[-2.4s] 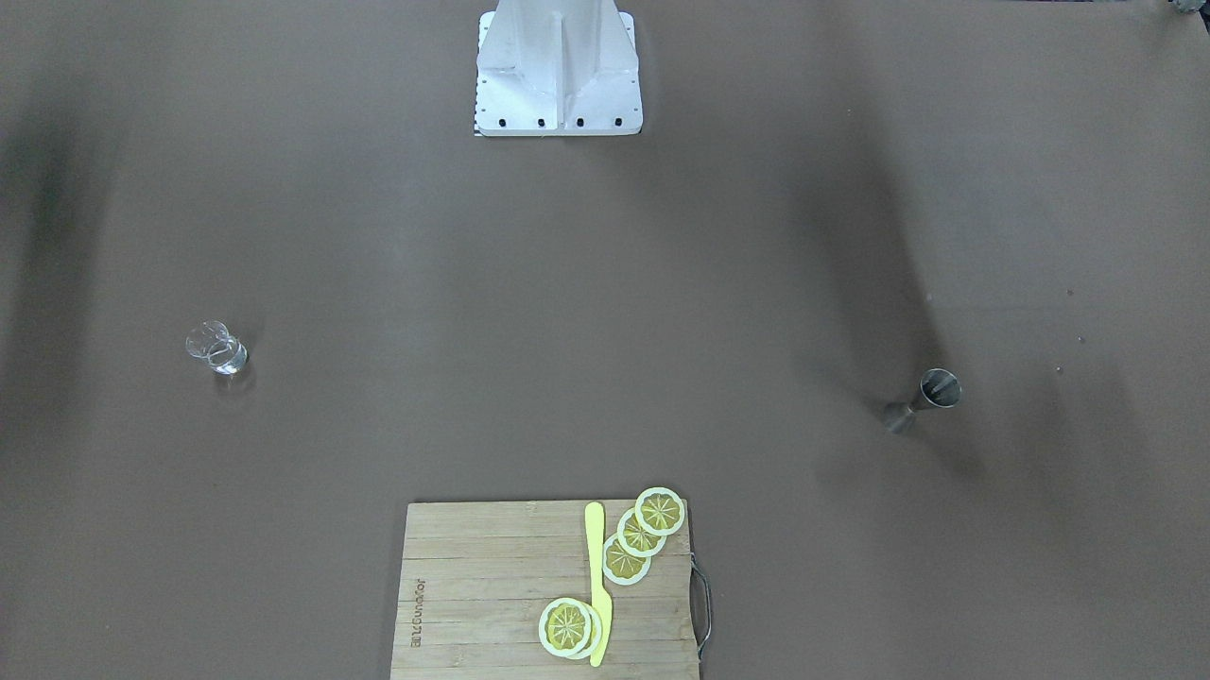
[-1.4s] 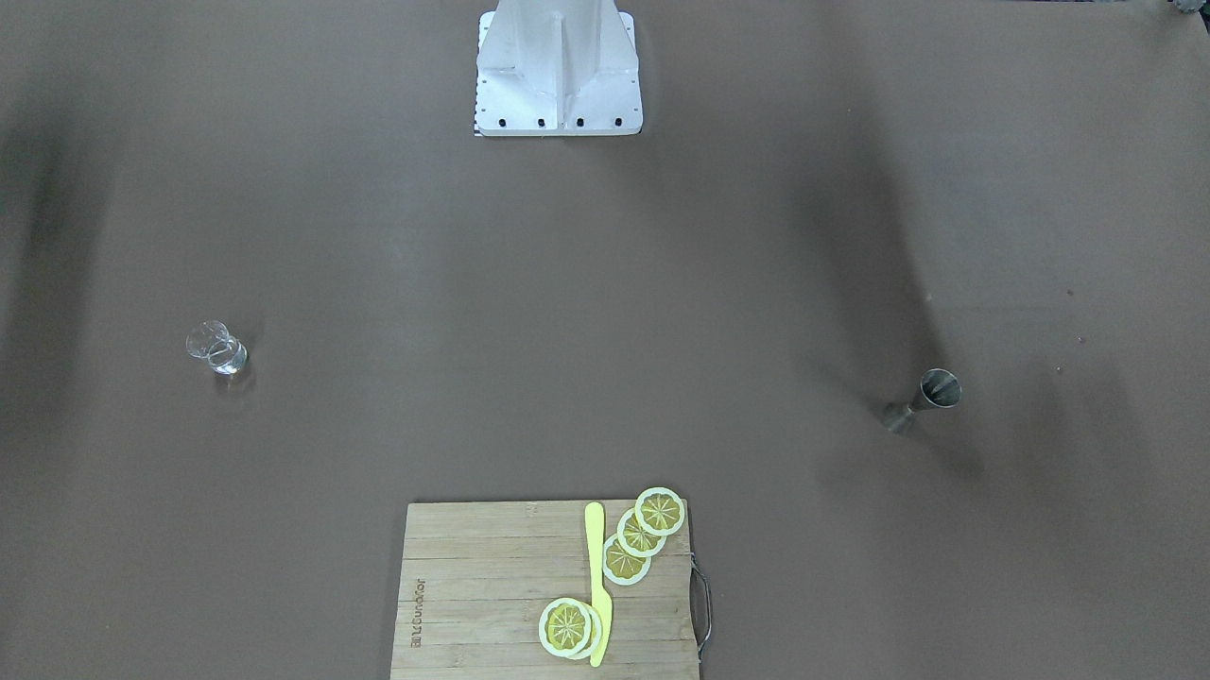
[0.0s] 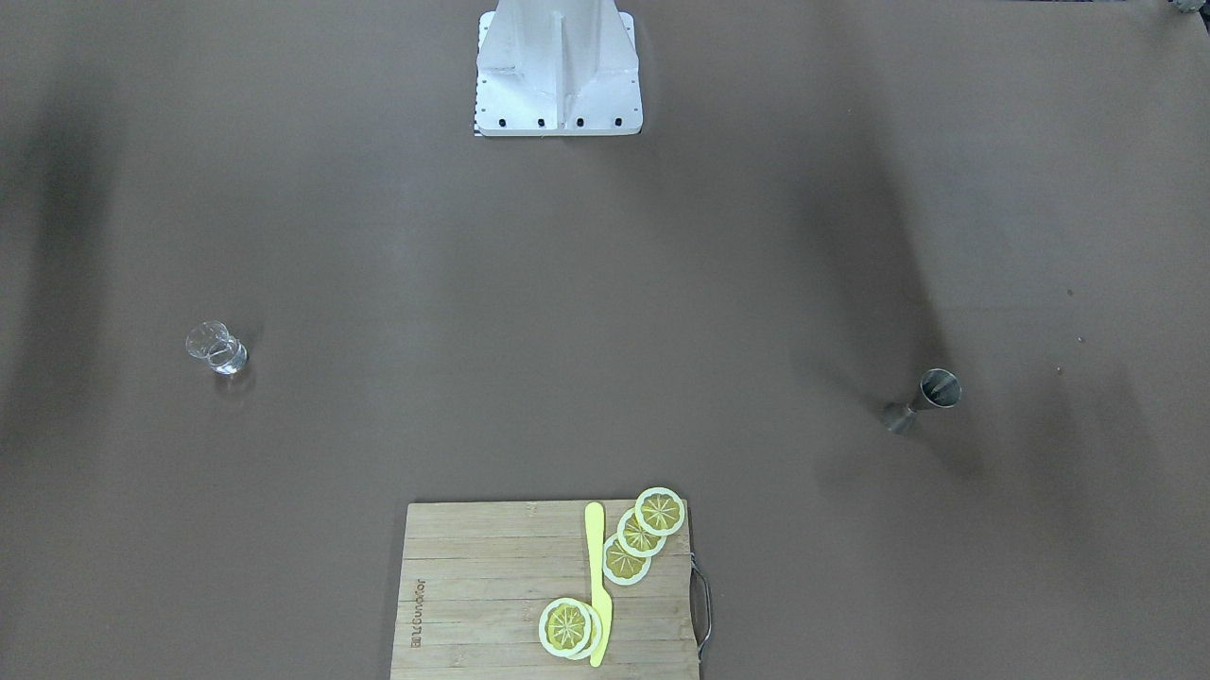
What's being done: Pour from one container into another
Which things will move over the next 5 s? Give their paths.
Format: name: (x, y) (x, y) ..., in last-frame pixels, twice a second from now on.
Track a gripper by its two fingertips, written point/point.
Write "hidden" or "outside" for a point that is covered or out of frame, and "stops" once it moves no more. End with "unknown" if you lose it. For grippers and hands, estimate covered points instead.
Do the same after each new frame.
robot's left gripper: outside outside outside outside/(1150, 224) (1130, 218)/(1065, 211) (1008, 228)/(951, 216) (933, 235)/(872, 221) (886, 242)/(824, 226) (879, 248)/(816, 233) (891, 297)/(825, 287) (907, 344)/(839, 341)

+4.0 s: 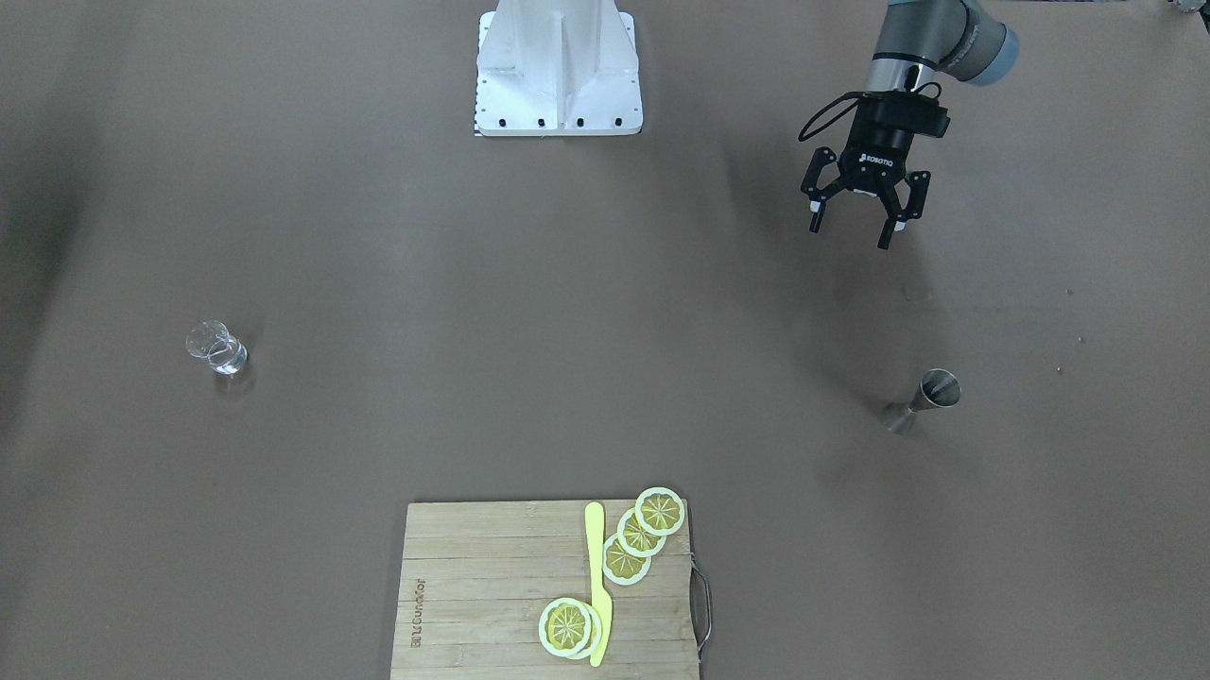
robot's left gripper: (878, 249)/(815, 234) (892, 298)/(826, 289) (907, 345)/(840, 342) (928, 352)/(859, 354) (942, 365)/(875, 370) (943, 383)/(876, 391) (948, 393)/(883, 404) (949, 393)/(885, 405) (944, 398)/(883, 409) stops
robot's right gripper: outside outside outside outside outside outside (56, 251)/outside (106, 254)/(25, 273) (127, 271)/(50, 288) (126, 289)/(51, 306) (138, 291)/(64, 320)

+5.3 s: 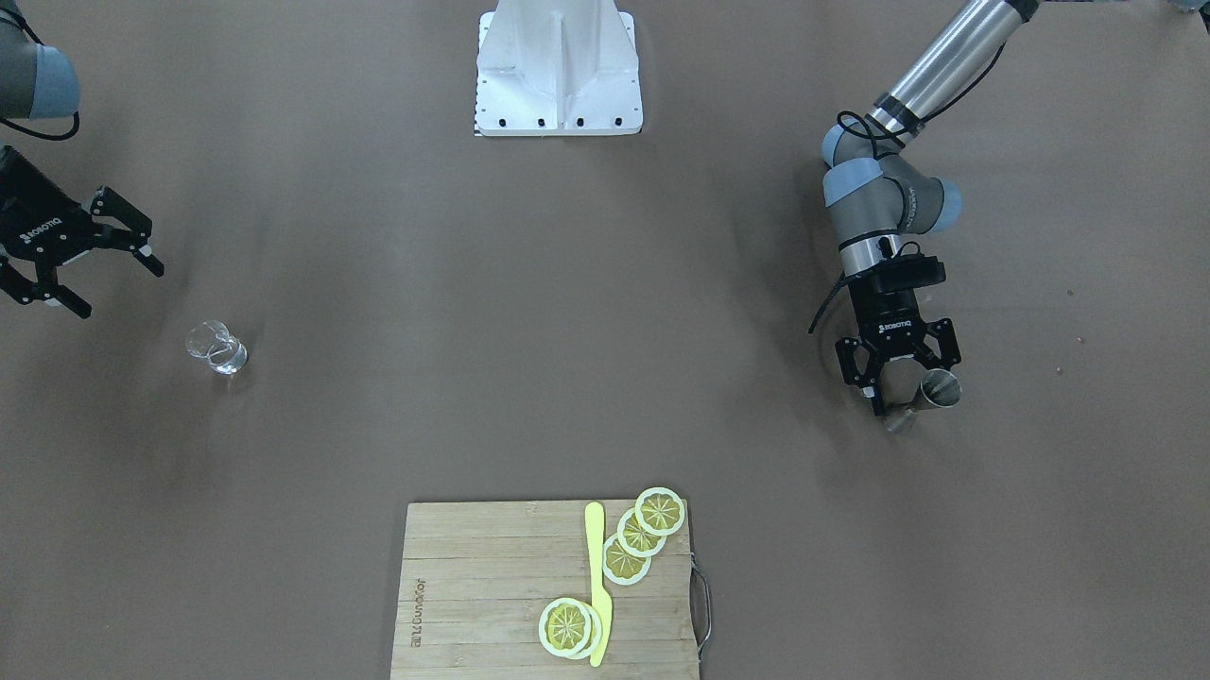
robot's left gripper: (942, 405)/(884, 416) (940, 404)/(882, 415) (942, 401)/(883, 412) (943, 400)/(885, 411) (942, 404)/(892, 413) (942, 409)/(893, 418) (943, 414)/(895, 423) (940, 418)/(897, 426) (938, 422)/(896, 430) (934, 424)/(904, 430) (924, 426)/(908, 428)
robot's right gripper: (158, 274)/(89, 311) (174, 247)/(112, 293) (165, 258)/(103, 307) (175, 286)/(115, 337) (185, 301)/(124, 352) (185, 302)/(125, 352) (186, 305)/(125, 355) (199, 307)/(140, 356) (214, 318)/(156, 367) (227, 327)/(170, 375) (233, 327)/(177, 375)

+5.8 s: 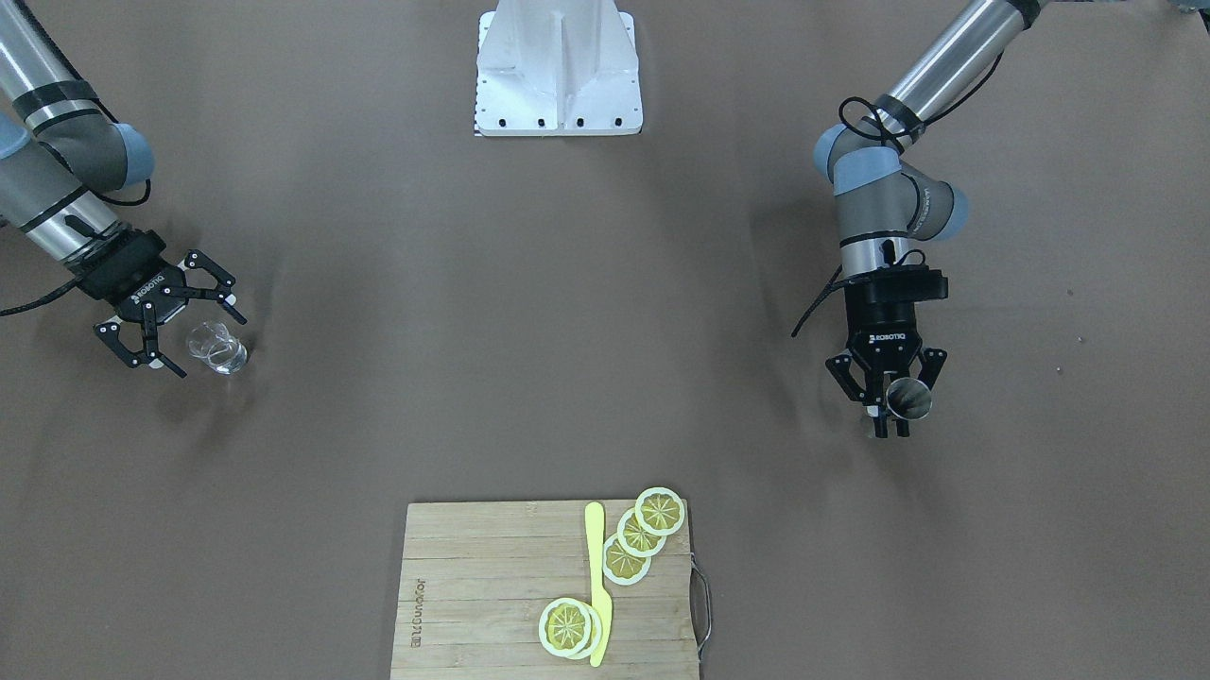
steel jigger: (898, 406) (831, 382) (765, 356) (719, 316) (674, 276) (635, 253) (600, 243) (574, 230) (549, 218) (539, 208) (528, 197)
robot's left gripper: (906, 436)/(888, 437) (844, 426)/(827, 423) (770, 392)/(754, 385) (721, 351)/(706, 342) (657, 298)/(645, 287) (626, 283)/(615, 271) (593, 275)/(584, 262) (579, 258)/(570, 244) (547, 249)/(538, 235) (530, 237)/(522, 222) (524, 228)/(517, 213)
robot's right gripper: (241, 325)/(185, 373) (241, 326)/(186, 373) (239, 323)/(184, 369) (237, 326)/(185, 369) (239, 327)/(187, 370) (244, 329)/(192, 371) (246, 330)/(194, 372) (247, 331)/(195, 374) (248, 335)/(200, 375) (247, 342)/(208, 374) (245, 346)/(213, 372)

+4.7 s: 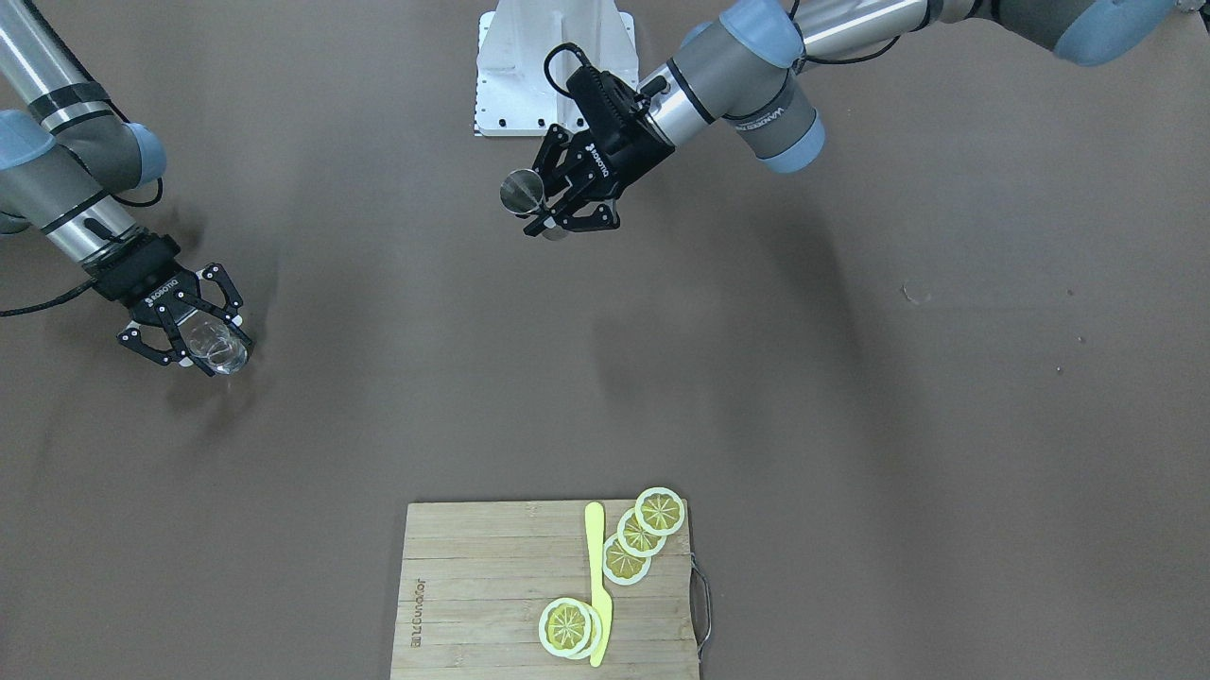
small clear glass cup: (217, 348) (219, 348) (219, 345) (219, 338) (215, 328) (208, 316) (199, 306) (185, 306) (180, 302) (176, 298) (196, 291)
steel jigger: (535, 204) (524, 193) (515, 185) (513, 184) stops
robot's left gripper: (528, 234)/(520, 220) (517, 222)/(510, 208) (505, 217)/(498, 202) (504, 217)/(497, 202) stops
robot's right gripper: (247, 344)/(211, 373) (245, 346)/(214, 372) (246, 345)/(216, 370) (248, 339)/(217, 364) (247, 325)/(217, 352) (241, 308)/(215, 338) (233, 300)/(206, 334) (221, 303)/(193, 337) (218, 303)/(191, 337) (208, 294)/(182, 330) (222, 279)/(199, 317)

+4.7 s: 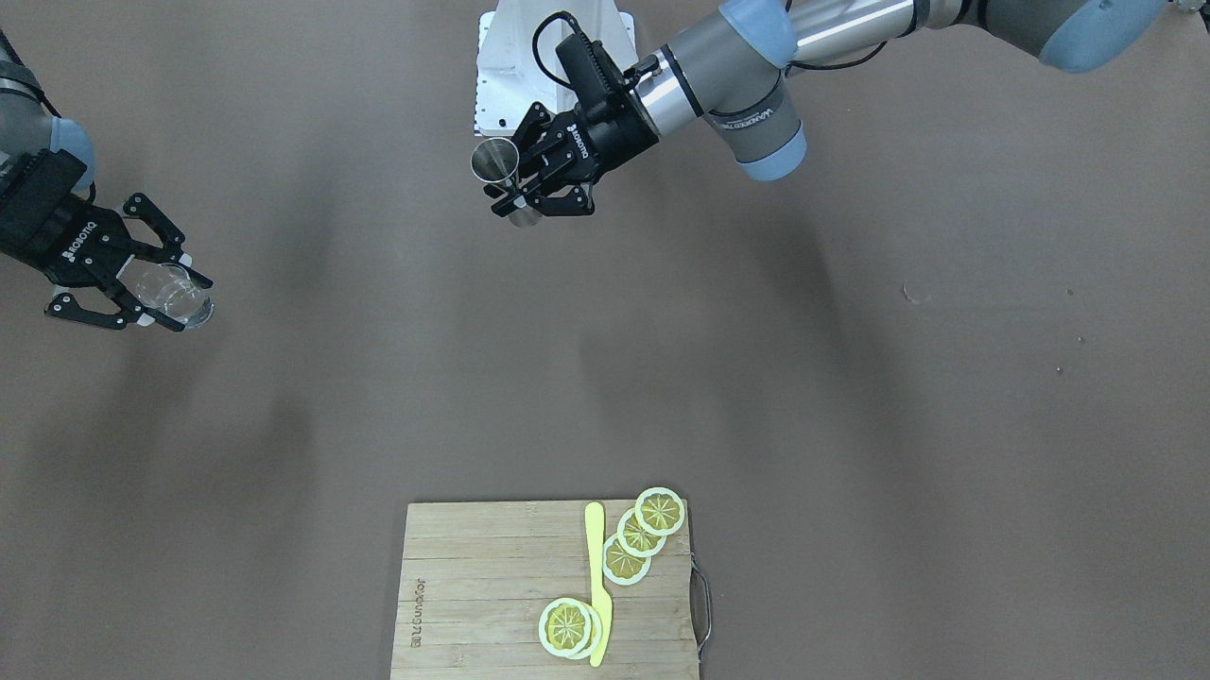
small clear glass cup: (174, 297) (211, 286) (249, 276) (289, 262) (335, 235) (381, 207) (401, 188) (413, 177) (422, 175) stops
robot's right gripper: (210, 290)/(185, 327) (231, 271)/(210, 310) (288, 265)/(270, 307) (319, 263)/(303, 306) (364, 233)/(351, 275) (406, 206)/(400, 248) (420, 185)/(419, 224) (421, 172)/(426, 209) (429, 172)/(435, 208) stops

